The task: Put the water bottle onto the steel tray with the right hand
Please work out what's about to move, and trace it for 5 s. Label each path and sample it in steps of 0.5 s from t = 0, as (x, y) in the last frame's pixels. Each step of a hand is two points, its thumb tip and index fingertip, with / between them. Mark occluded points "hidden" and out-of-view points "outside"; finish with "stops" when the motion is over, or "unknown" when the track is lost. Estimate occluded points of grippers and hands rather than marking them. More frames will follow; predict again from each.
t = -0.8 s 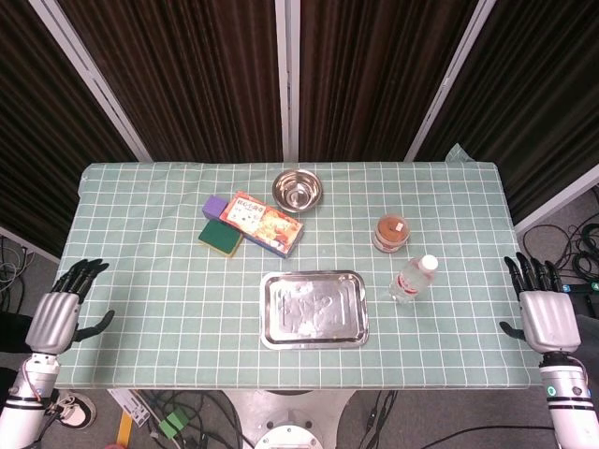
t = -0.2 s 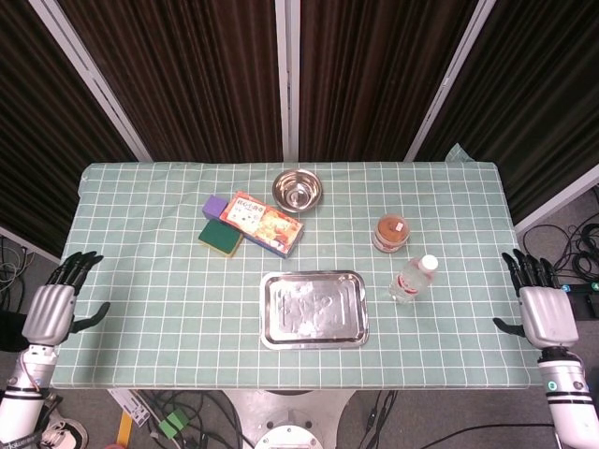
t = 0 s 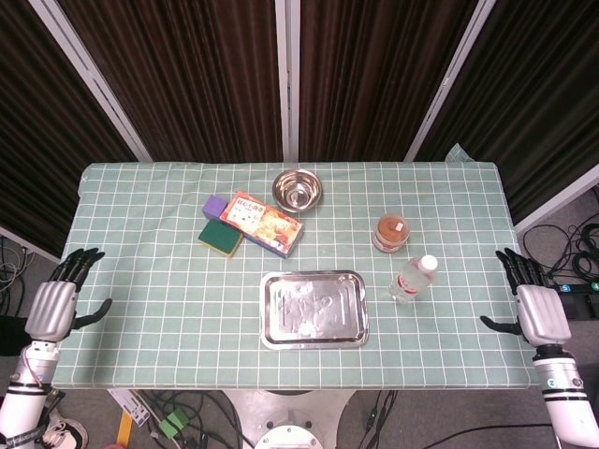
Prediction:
clear plastic water bottle: (413, 280) (413, 280) (412, 280) (412, 277) (421, 266) (413, 255) (399, 259) (424, 258) (398, 261) (372, 270) (358, 283)
right robot hand: (481, 317)/(496, 252) (436, 309)/(450, 248) (402, 299)/(411, 248) (392, 285)/(394, 256) (398, 268)/(400, 257) (389, 260)/(392, 249) (374, 264)/(376, 252) (403, 264)/(406, 253) (375, 268)/(377, 256) (352, 279)/(353, 267) (341, 294)/(341, 280)

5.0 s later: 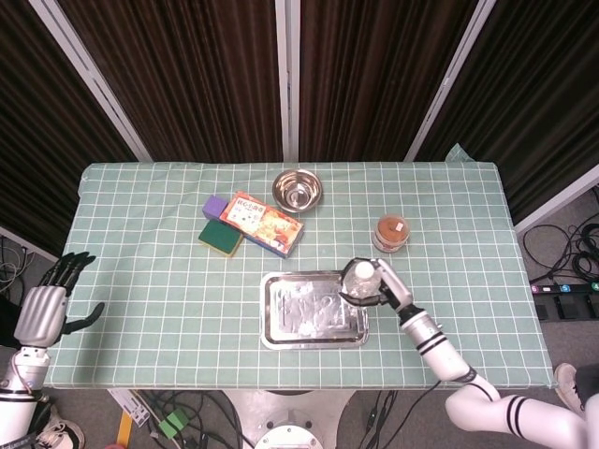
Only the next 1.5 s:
clear plastic water bottle: (358, 283) (330, 295) (335, 295) (336, 296)
right robot hand: (341, 294)/(341, 280) (314, 306)/(314, 291) (332, 318)/(321, 264) (391, 314)/(379, 250)

